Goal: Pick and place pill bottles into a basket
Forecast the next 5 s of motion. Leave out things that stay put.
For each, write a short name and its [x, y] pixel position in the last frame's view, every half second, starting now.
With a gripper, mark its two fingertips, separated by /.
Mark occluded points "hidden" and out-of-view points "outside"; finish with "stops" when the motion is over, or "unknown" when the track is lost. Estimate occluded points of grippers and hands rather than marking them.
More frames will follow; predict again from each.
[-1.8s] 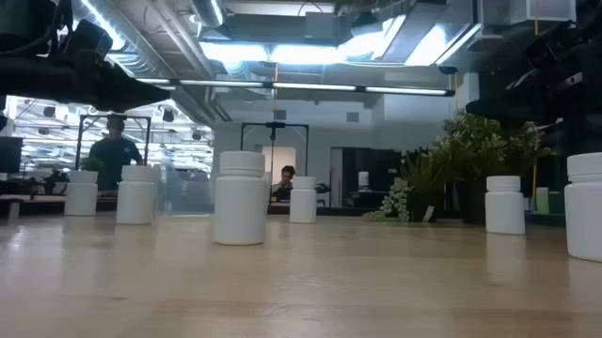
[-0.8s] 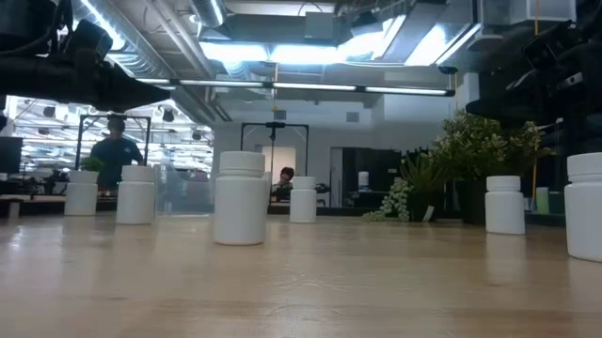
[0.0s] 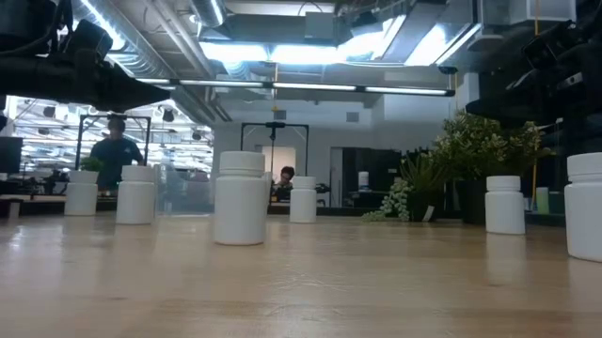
robot's left gripper: [170, 97]/[170, 97] [170, 97]/[170, 97] [170, 97]/[170, 97] [170, 97]/[170, 97] [170, 97]/[170, 97] [170, 97]/[170, 97] [170, 97]/[170, 97] [170, 97]/[170, 97] [170, 97]/[170, 97] [170, 96]/[170, 96] [170, 78]/[170, 78]
robot's right gripper: [470, 107]/[470, 107] [470, 107]/[470, 107] [470, 107]/[470, 107] [470, 107]/[470, 107] [470, 107]/[470, 107] [470, 107]/[470, 107] [470, 107]/[470, 107] [470, 107]/[470, 107] [470, 107]/[470, 107] [469, 102]/[469, 102] [469, 91]/[469, 91]

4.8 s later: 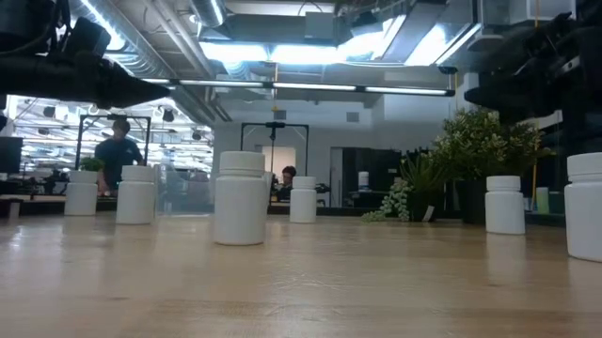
robot's left gripper: [170, 92]/[170, 92] [170, 77]/[170, 77] [169, 95]/[169, 95] stops
robot's right gripper: [469, 94]/[468, 94] [483, 113]/[483, 113] [509, 113]/[509, 113] [550, 141]/[550, 141] [563, 149]/[562, 150] [553, 148]/[549, 151] [570, 166]/[555, 168] [567, 204]/[556, 207] [541, 229]/[535, 228] [514, 225]/[511, 223] [504, 218]/[502, 217]

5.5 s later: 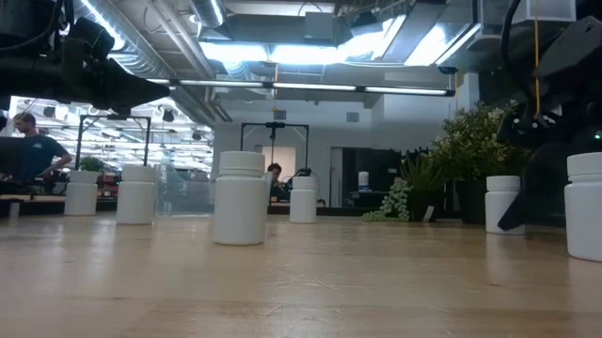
white pill bottle: [505, 205] [505, 205] [500, 196] [484, 157] [450, 117] [419, 99] [416, 97] [403, 93] [382, 98] [360, 102] [345, 100]
robot's left gripper: [169, 94]/[169, 94] [169, 94]/[169, 94] [169, 94]/[169, 94] [169, 94]/[169, 94] [169, 94]/[169, 94] [171, 97]/[169, 94] [173, 96]/[168, 92] [177, 105]/[174, 95] [206, 100]/[202, 90] [257, 87]/[253, 78] [309, 89]/[310, 80]
robot's right gripper: [505, 226]/[502, 223] [502, 230]/[499, 226] [505, 230]/[501, 228] [487, 179]/[479, 181] [446, 136]/[437, 144] [415, 116]/[410, 123] [415, 118]/[410, 125] [397, 111]/[392, 119] [372, 124]/[369, 129] [353, 119]/[348, 123] [339, 126]/[334, 128]

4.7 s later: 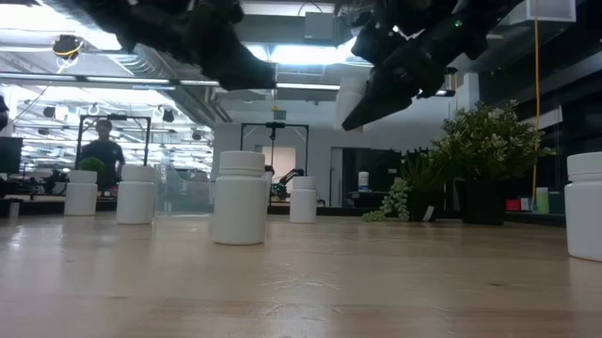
white pill bottle: [352, 104] [341, 97] [331, 93] [321, 94] [313, 98] [311, 97] [309, 97] [300, 85] [275, 77] [258, 89] [244, 107]
robot's left gripper: [280, 85]/[277, 75] [318, 89]/[320, 80] [319, 86]/[322, 77] [319, 86]/[322, 76] [320, 85]/[322, 76] [318, 87]/[321, 79] [319, 85]/[321, 80] [311, 76]/[312, 71] [282, 61]/[284, 58] [257, 95]/[261, 93] [247, 103]/[252, 101]
robot's right gripper: [347, 127]/[342, 130] [338, 123]/[332, 125] [328, 112]/[323, 115] [314, 114]/[310, 116] [308, 120]/[305, 122] [305, 116]/[302, 118] [305, 116]/[302, 118] [305, 113]/[301, 116] [334, 83]/[329, 85] [363, 109]/[363, 109] [365, 121]/[365, 121]

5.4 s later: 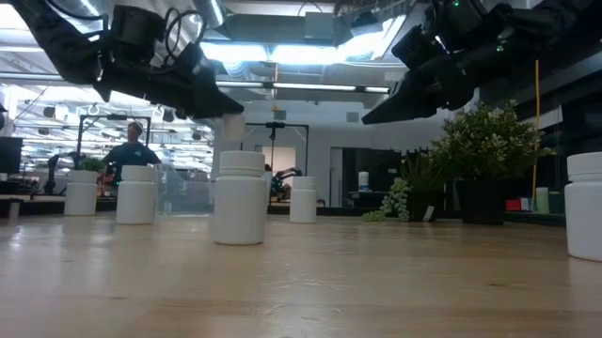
robot's left gripper: [238, 113]/[243, 111] [244, 146]/[251, 145] [243, 166]/[251, 166] [240, 173]/[248, 174] [239, 174]/[250, 174] [239, 174]/[250, 174] [249, 140]/[258, 140] [244, 104]/[250, 104] [229, 82]/[231, 76] [239, 101]/[240, 95] [232, 115]/[233, 109]
robot's right gripper: [366, 120]/[366, 120] [362, 114]/[362, 114] [362, 116]/[362, 116] [362, 116]/[362, 116] [362, 116]/[362, 116] [362, 116]/[362, 116] [363, 117]/[363, 117] [363, 117]/[363, 117] [363, 117]/[363, 117] [360, 109]/[359, 110] [359, 109]/[359, 110]

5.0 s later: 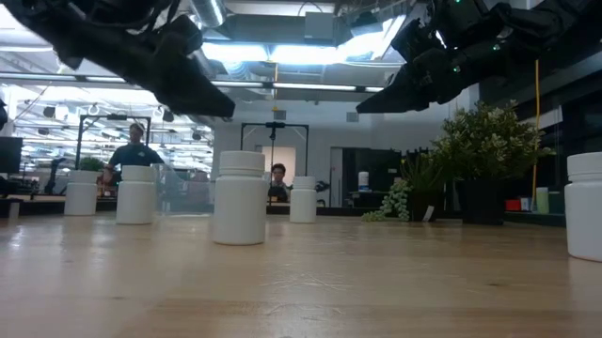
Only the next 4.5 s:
white pill bottle: [136, 195] [136, 195] [136, 195] [136, 195] [136, 195] [139, 195] [145, 194] stops
robot's left gripper: [232, 115]/[233, 109] [188, 99]/[184, 93] [162, 107]/[155, 101] [153, 132]/[145, 130] [147, 155]/[141, 154] [144, 168]/[136, 170] [146, 171]/[139, 173] [154, 169]/[145, 171] [159, 164]/[150, 167] [159, 164]/[152, 167]

